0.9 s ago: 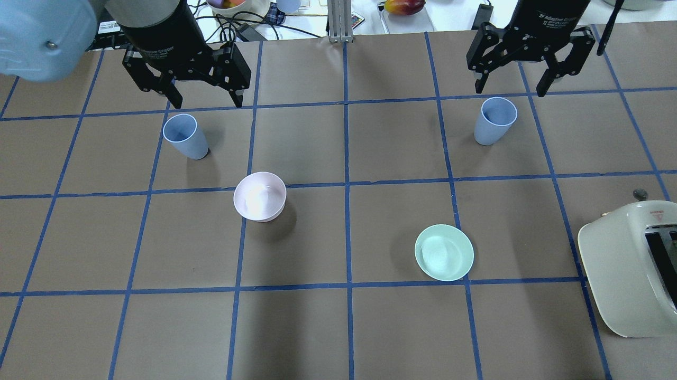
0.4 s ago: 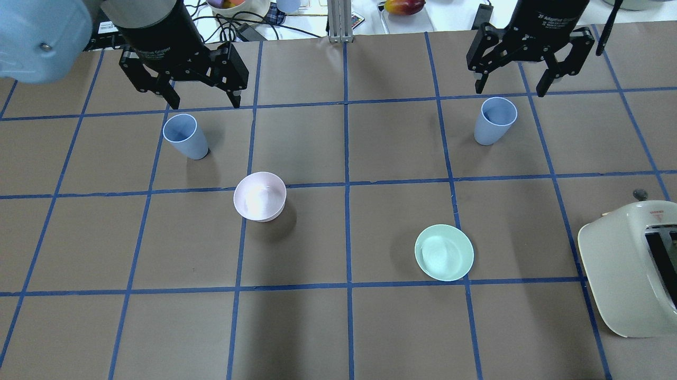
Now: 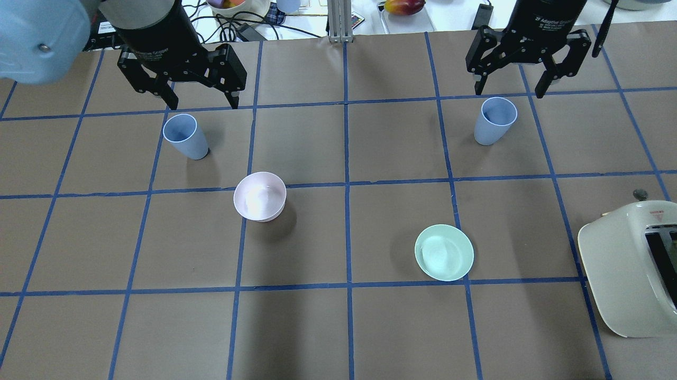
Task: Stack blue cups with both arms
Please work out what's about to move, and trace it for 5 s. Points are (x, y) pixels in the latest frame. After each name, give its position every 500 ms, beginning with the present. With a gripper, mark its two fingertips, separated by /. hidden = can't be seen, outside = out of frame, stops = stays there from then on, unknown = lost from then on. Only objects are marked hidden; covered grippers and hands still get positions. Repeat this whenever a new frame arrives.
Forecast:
blue cup: (186, 136) (186, 136) (186, 136) (186, 136) (184, 127) (229, 97) (306, 108) (339, 121) (346, 123) stops
blue cup: (494, 120) (494, 120) (494, 120) (494, 120) (494, 120) (494, 120) (495, 124) (506, 107) (513, 66) (464, 65) (415, 63)
robot's left gripper: (179, 106)/(234, 104) (184, 103)/(234, 98) (182, 114)/(221, 113) (194, 132)/(222, 132) (201, 133)/(202, 133) (237, 95)/(239, 96) (333, 108)/(335, 109) (353, 122)/(355, 123) (336, 110)/(362, 109) (251, 105)/(299, 99) (180, 125)/(233, 122)
robot's right gripper: (479, 92)/(534, 96) (483, 83)/(536, 87) (503, 72)/(549, 75) (505, 85)/(546, 86) (498, 108)/(536, 108) (496, 123)/(529, 124) (506, 128)/(516, 128) (524, 107)/(526, 107) (533, 68)/(536, 68) (507, 58)/(509, 58) (434, 66)/(436, 66)

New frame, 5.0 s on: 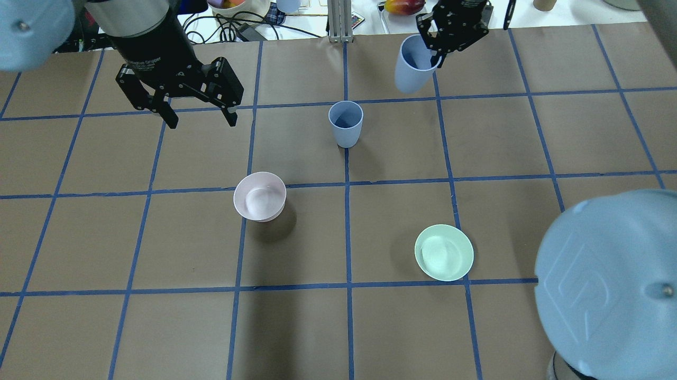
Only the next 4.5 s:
blue cup: (415, 63) (376, 80) (352, 95) (348, 100) (346, 101) (345, 107) stops
robot's left gripper: (180, 125)/(233, 122) (162, 106)/(216, 103) stops
robot's right gripper: (434, 66)/(436, 66) (386, 83)/(388, 83) (368, 97)/(370, 98) (366, 102)/(368, 102) (364, 102)/(366, 102) (357, 99)/(377, 101) (371, 77)/(415, 80) (446, 56)/(498, 57) (484, 65)/(540, 63) (490, 92)/(547, 89)

